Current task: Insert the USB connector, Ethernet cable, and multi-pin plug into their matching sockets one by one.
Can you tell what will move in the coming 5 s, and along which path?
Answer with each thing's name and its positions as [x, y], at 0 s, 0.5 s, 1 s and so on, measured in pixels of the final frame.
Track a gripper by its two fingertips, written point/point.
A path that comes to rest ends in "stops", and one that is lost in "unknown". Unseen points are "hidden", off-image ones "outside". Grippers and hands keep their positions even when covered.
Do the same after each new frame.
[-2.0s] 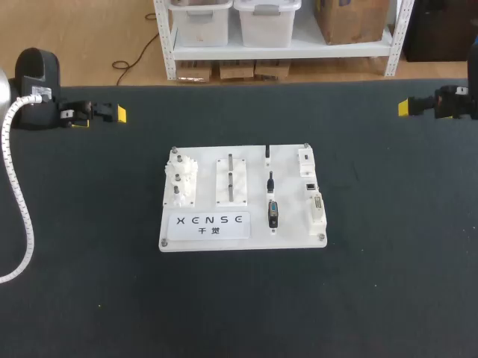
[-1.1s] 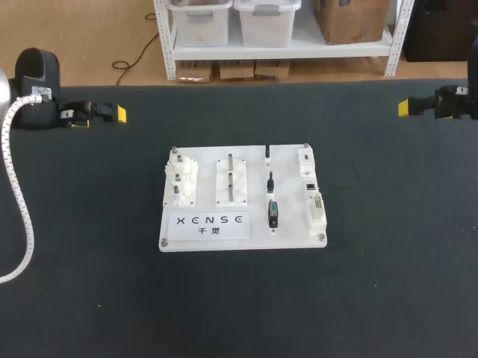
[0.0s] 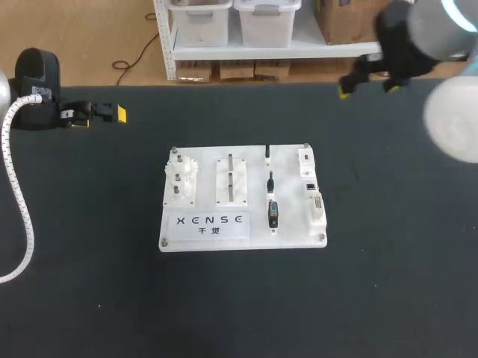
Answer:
robot's right gripper: [343, 95]/[384, 89] [289, 108]/[331, 101] [261, 125]/[302, 121] [246, 139]/[287, 138] [246, 147]/[288, 145] [249, 152]/[290, 153] [248, 152]/[290, 152] [248, 152]/[290, 152] [248, 153]/[290, 157] [247, 150]/[288, 154] [255, 151]/[274, 152]

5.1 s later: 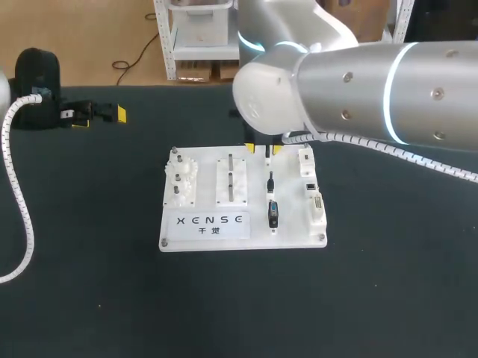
small black USB connector: [267, 152] [267, 149] [266, 146] [267, 144] [273, 141] [285, 144] [297, 147] [310, 150] stops
robot's right gripper: [256, 152]/[274, 153] [259, 152]/[272, 153] [267, 153]/[271, 153] [264, 144]/[268, 145] [269, 140]/[274, 140] [297, 145]/[302, 145] [308, 148]/[312, 148] stops

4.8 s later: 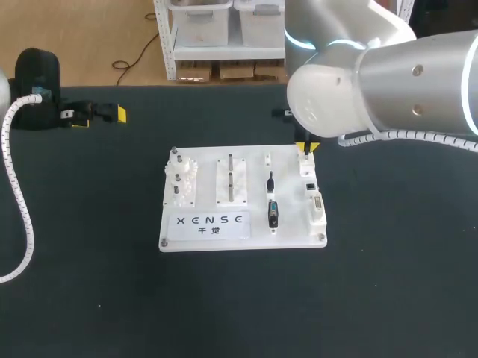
robot's right gripper: [307, 150]/[311, 150] [308, 152]/[312, 153] [309, 155]/[314, 155] [303, 154]/[317, 155] [280, 140]/[324, 142] [252, 155]/[297, 157] [237, 168]/[282, 169] [243, 178]/[288, 178] [250, 184]/[295, 182] [257, 186]/[289, 184] [264, 187]/[283, 186]

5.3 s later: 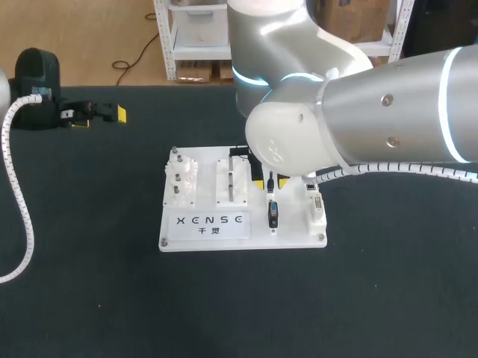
black Ethernet plug: [270, 183] [270, 181] [271, 174] [278, 170] [298, 173] [311, 175] [316, 175] [314, 175] [311, 175] stops
robot's right gripper: [265, 188]/[281, 187] [269, 185]/[275, 185] [268, 180]/[275, 179] [276, 173]/[283, 173] [297, 176]/[304, 176] [308, 177]/[315, 177] [315, 180]/[321, 180] [312, 177]/[319, 177] [310, 178]/[317, 178] [311, 181]/[318, 181] [312, 184]/[319, 184]

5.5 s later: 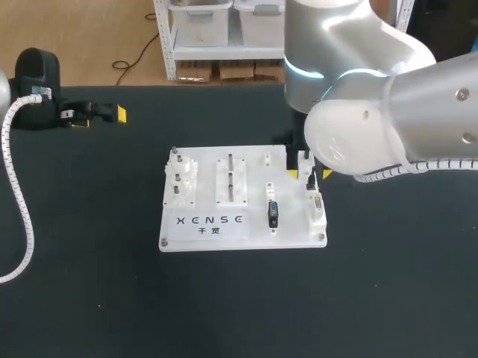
robot's right gripper: [302, 177]/[323, 177] [275, 172]/[321, 171] [257, 181]/[303, 177] [246, 196]/[292, 190] [243, 209]/[290, 203] [247, 212]/[293, 205] [251, 218]/[297, 210] stops

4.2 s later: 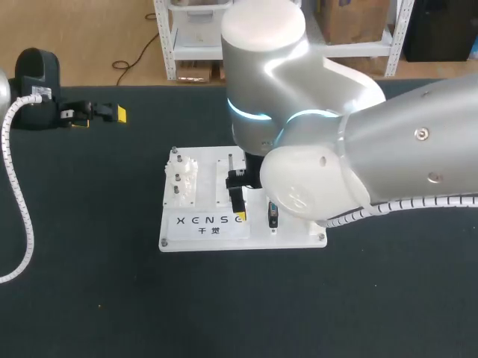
black and blue multi-pin plug: [273, 214] [273, 214] [273, 214] [273, 214] [273, 214] [273, 213] [273, 205] [275, 193] [292, 188] [310, 193] [323, 195]
robot's right gripper: [249, 218]/[295, 212] [249, 217]/[295, 211] [251, 219]/[297, 212] [257, 218]/[288, 214] [267, 217]/[280, 216] [271, 218]/[280, 217] [271, 209]/[279, 208] [271, 196]/[279, 195] [290, 191]/[299, 190] [311, 197]/[320, 196] [320, 198]/[329, 197]

